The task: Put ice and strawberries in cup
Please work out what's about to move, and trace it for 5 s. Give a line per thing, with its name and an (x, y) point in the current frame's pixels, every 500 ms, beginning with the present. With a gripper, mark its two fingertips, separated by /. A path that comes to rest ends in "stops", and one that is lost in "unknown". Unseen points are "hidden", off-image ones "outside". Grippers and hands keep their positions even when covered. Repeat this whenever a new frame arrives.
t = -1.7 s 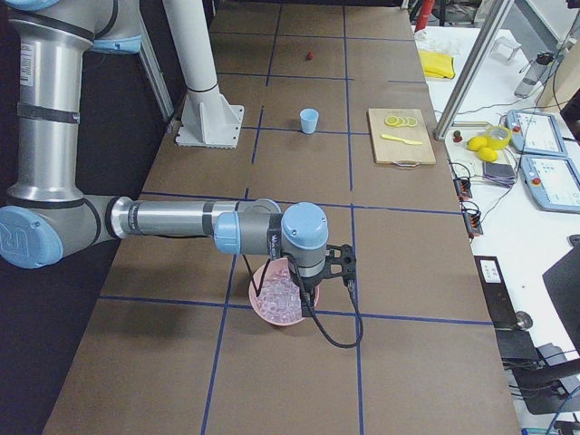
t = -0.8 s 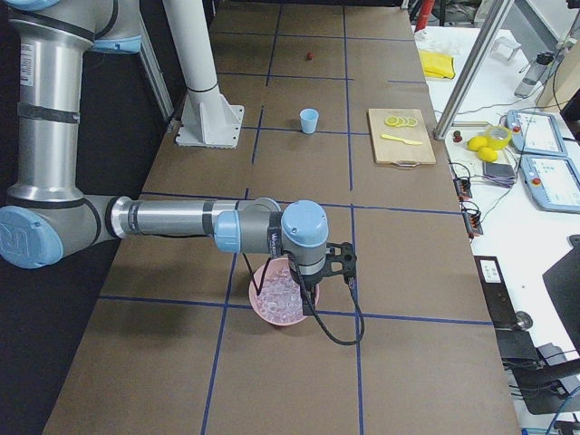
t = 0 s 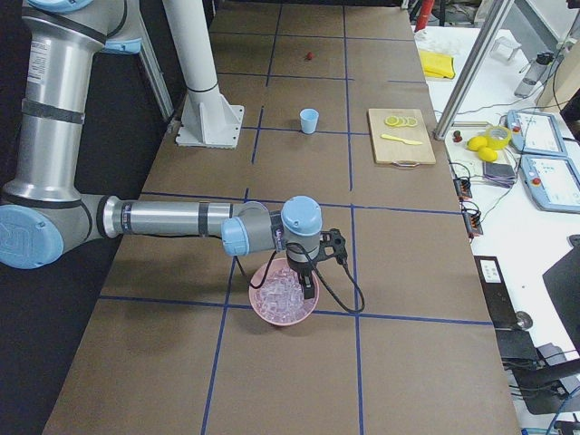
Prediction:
clear ice cube: (300, 305) (300, 305) (300, 305) (300, 304) (301, 303) (305, 291) (320, 249) (329, 210) (322, 175) (315, 141) (309, 123)
left gripper: (309, 298)/(308, 292) (303, 305)/(302, 298) (299, 309)/(298, 302) (300, 307)/(299, 302) (300, 305)/(300, 301) (305, 292)/(304, 289) (320, 251)/(320, 247) (329, 212)/(329, 208) (322, 176)/(322, 173) (315, 142)/(315, 140) (309, 124)/(309, 121)

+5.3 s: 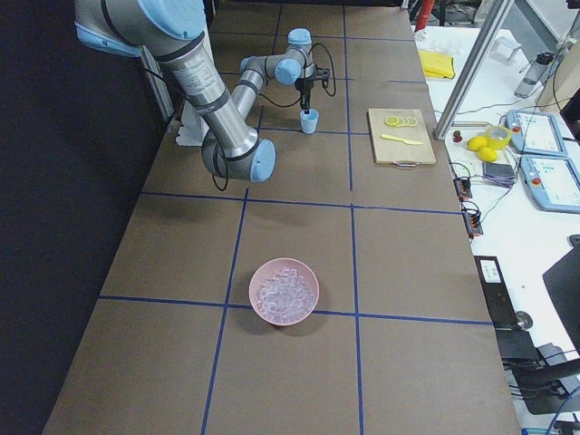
left gripper: (306, 113)/(306, 111) (306, 116)/(305, 112) (311, 127)/(310, 124) (317, 140)/(317, 136) (315, 174)/(310, 166) (309, 219)/(295, 206) (303, 265)/(281, 245) (303, 277)/(278, 258) (303, 286)/(276, 266) (303, 292)/(274, 273) (301, 297)/(274, 278)

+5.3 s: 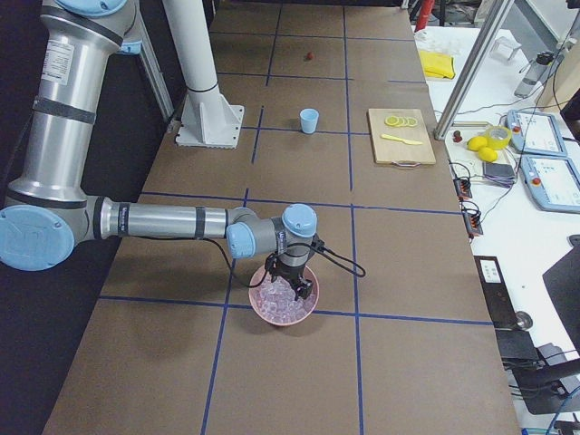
clear ice cube: (280, 291) (280, 291) (280, 291) (280, 291) (293, 261) (307, 229) (314, 192) (312, 147) (310, 127) (309, 115) hidden
left gripper: (300, 299)/(274, 280) (295, 297)/(275, 282) (290, 296)/(275, 285) (285, 294)/(276, 287) (296, 263)/(290, 258) (309, 231)/(304, 227) (315, 193)/(312, 190) (312, 148)/(312, 145) (311, 128)/(310, 125) (310, 116)/(307, 114) (311, 115)/(308, 112)

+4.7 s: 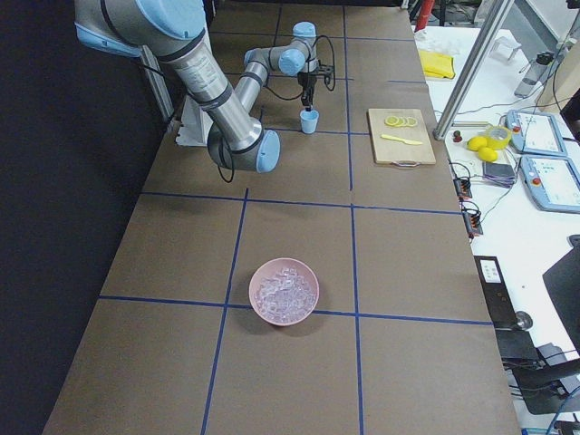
left gripper: (310, 111)/(306, 109) (313, 118)/(310, 116) (315, 126)/(314, 122) (318, 138)/(318, 135) (322, 172)/(322, 167) (323, 213)/(321, 207) (311, 257)/(308, 251) (301, 281)/(299, 274) (293, 302)/(291, 295) (288, 314)/(286, 307) (289, 309)/(287, 305)

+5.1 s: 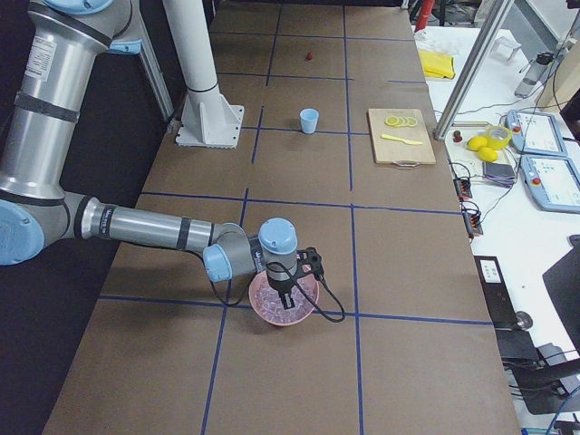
clear ice cube: (288, 306) (301, 269) (314, 232) (326, 195) (319, 161) (310, 128) (305, 109) hidden hidden hidden hidden
left gripper: (289, 308)/(287, 304) (302, 271)/(300, 268) (315, 234)/(313, 231) (327, 197)/(325, 194) (320, 163)/(318, 160) (311, 129)/(309, 127) (306, 110)/(304, 108) (306, 112)/(304, 109) (306, 114)/(304, 110) (316, 117)/(315, 114) (327, 136)/(327, 132)

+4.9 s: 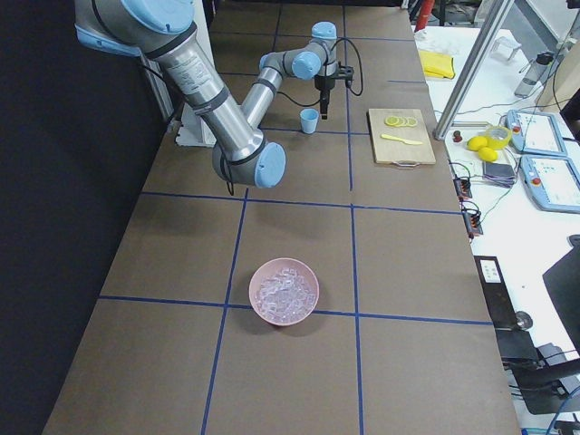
left gripper: (324, 120)/(324, 116) (334, 184)/(333, 179) (343, 247)/(341, 241) (328, 279)/(326, 273) (305, 302)/(305, 295) (289, 318)/(289, 312) stops
right gripper: outside outside outside outside outside (321, 17)/(321, 14) (316, 38)/(316, 35) (311, 53)/(311, 48) (309, 58)/(309, 54) stops

